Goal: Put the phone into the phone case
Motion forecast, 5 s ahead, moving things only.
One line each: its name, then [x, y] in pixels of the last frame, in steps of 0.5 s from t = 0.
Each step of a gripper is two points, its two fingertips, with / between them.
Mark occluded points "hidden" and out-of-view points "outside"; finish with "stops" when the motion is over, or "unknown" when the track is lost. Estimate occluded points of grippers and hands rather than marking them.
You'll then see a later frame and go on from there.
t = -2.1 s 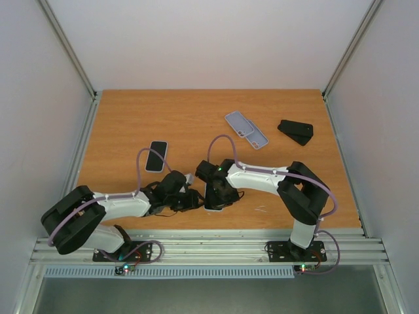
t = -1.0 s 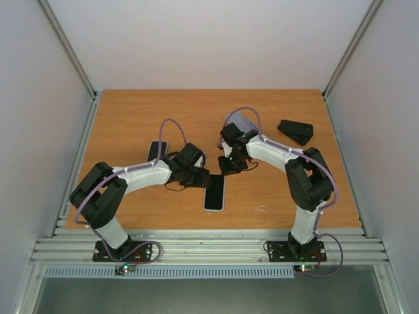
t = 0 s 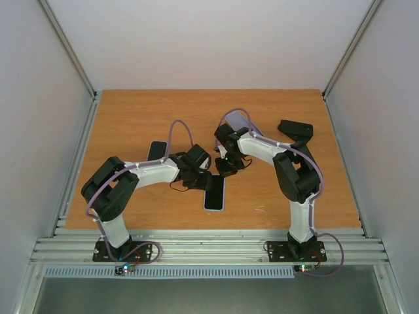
robot's left gripper: [205, 186]/[213, 187] [198, 191]/[208, 192] [198, 195]/[208, 196] [201, 198]/[211, 199] [203, 200]/[212, 200] [203, 201]/[213, 201] [200, 199]/[211, 199] [199, 189]/[210, 189] [201, 187]/[212, 188] [204, 188]/[213, 189] [200, 189]/[210, 191]
robot's right gripper: [222, 178]/[222, 178] [219, 180]/[219, 180] [221, 185]/[223, 183] [224, 204]/[226, 203] [221, 206]/[223, 205] [220, 208]/[222, 207] [222, 196]/[225, 193] [223, 177]/[227, 175] [223, 178]/[224, 177] stops

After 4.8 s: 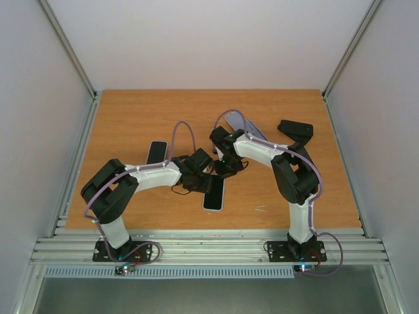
black-screen phone: [213, 192] [213, 192] [213, 192] [213, 192] [211, 193] [209, 194] [207, 195] [207, 194] [207, 193] [202, 189] [191, 172]
lavender phone case: [213, 192] [213, 192] [213, 192] [213, 192] [211, 193] [209, 194] [207, 195] [207, 194] [207, 193] [202, 189] [191, 172]
robot's left gripper: [203, 188]/[212, 189] [196, 189]/[211, 193] [200, 192]/[221, 200] [203, 194]/[225, 203] [204, 196]/[224, 205] [197, 200]/[215, 207] [197, 200]/[215, 206] [199, 200]/[217, 204] [199, 200]/[216, 203] [193, 197]/[210, 201] [181, 175]/[198, 180]
robot's right gripper: [223, 180]/[224, 179] [225, 176]/[228, 174] [238, 180]/[249, 174] [238, 184]/[255, 175] [233, 184]/[249, 177] [224, 186]/[237, 183] [215, 185]/[224, 185] [213, 184]/[215, 184] [212, 183]/[215, 182] [218, 177]/[228, 175] [230, 182]/[242, 178]

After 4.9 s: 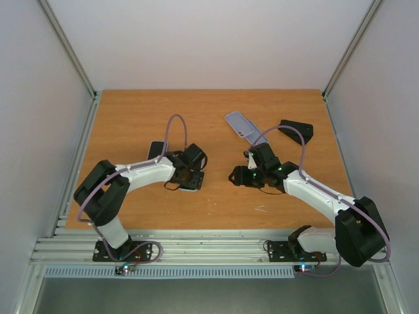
black-screen phone: [192, 173] [185, 163] [180, 158] stops
lavender phone case: [192, 173] [185, 163] [180, 158] stops
lavender phone case: [239, 124] [239, 124] [239, 124] [239, 124] [239, 124] [239, 124] [239, 124] [239, 123] [238, 123] [238, 121] [238, 134]
robot's left gripper: [182, 178]/[200, 183] [174, 165]/[191, 169] [171, 161]/[188, 166] [170, 162]/[188, 166] [167, 153]/[189, 157] [152, 143]/[178, 146] [133, 146]/[160, 152] [132, 146]/[159, 153] [132, 146]/[159, 153] [133, 146]/[160, 153] [148, 149]/[173, 159]
robot's right gripper: [229, 182]/[241, 178] [232, 184]/[245, 179] [233, 184]/[245, 180] [233, 185]/[246, 180] [234, 185]/[247, 179] [237, 159]/[251, 153] [245, 139]/[257, 138] [245, 132]/[254, 135] [247, 130]/[249, 131] [250, 125]/[252, 125] [252, 135]/[253, 135]

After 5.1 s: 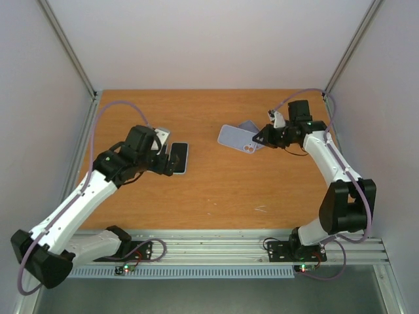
lavender phone case: [238, 139] [223, 160] [211, 179] [210, 185] [211, 188] [205, 185] [207, 183] [211, 182] stops
robot's left gripper: [155, 150]/[178, 160] [179, 155]/[198, 165] [198, 169]/[208, 176] [205, 176]/[208, 178] [205, 181]/[207, 182] [197, 183]/[198, 184] [203, 177]/[204, 177] [206, 183]/[209, 182] [189, 179]/[207, 175] [161, 145]/[186, 146] [151, 142]/[177, 151]
robot's right gripper: [252, 140]/[253, 139] [234, 160]/[234, 158] [225, 170]/[225, 169] [224, 174]/[224, 173] [223, 173]/[227, 166] [233, 168]/[244, 158] [239, 172]/[252, 163] [239, 171]/[252, 162] [242, 169]/[258, 159] [259, 141]/[280, 136] [274, 116]/[295, 115]

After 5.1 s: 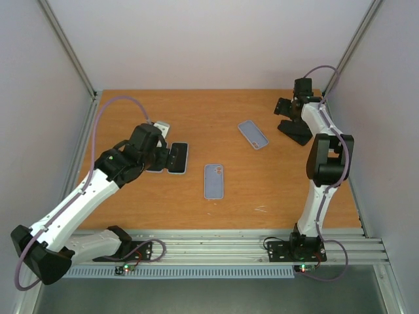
black phone: [296, 128] [296, 128] [296, 132] [294, 144] [293, 147] [293, 147] [293, 147] [292, 147] [290, 148] [299, 154] [302, 156]
black phone: [295, 133] [295, 133] [295, 135] [292, 147] stops
robot's right gripper: [277, 113]/[298, 112] [278, 110]/[297, 109] [276, 119]/[294, 119] [274, 136]/[292, 135] [272, 140]/[291, 136] [263, 138]/[281, 132] [260, 139]/[277, 133] [261, 138]/[278, 132] [262, 149]/[280, 144] [268, 154]/[290, 151] [289, 152]/[312, 153]

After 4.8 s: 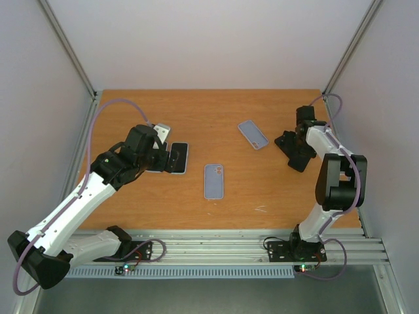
black phone: [302, 156] [302, 156] [301, 157] [300, 157] [291, 159] [269, 157] [243, 158] [224, 165] [215, 168] [212, 169] [204, 168]
robot's left gripper: [154, 144]/[178, 155] [154, 144]/[178, 155] [153, 144]/[178, 155] [153, 144]/[178, 155] [152, 144]/[178, 152] [166, 152]/[188, 155] [186, 158]/[201, 159] [203, 161]/[213, 161] [209, 163]/[214, 163] [210, 163]/[211, 163] [196, 165]/[197, 165]
robot's right gripper: [283, 149]/[306, 148] [288, 154]/[310, 157] [289, 154]/[308, 158] [289, 155]/[306, 158] [283, 159]/[299, 163] [259, 157]/[275, 156] [232, 162]/[246, 154] [214, 174]/[226, 161] [207, 177]/[219, 163] [206, 177]/[218, 163] [202, 182]/[214, 163]

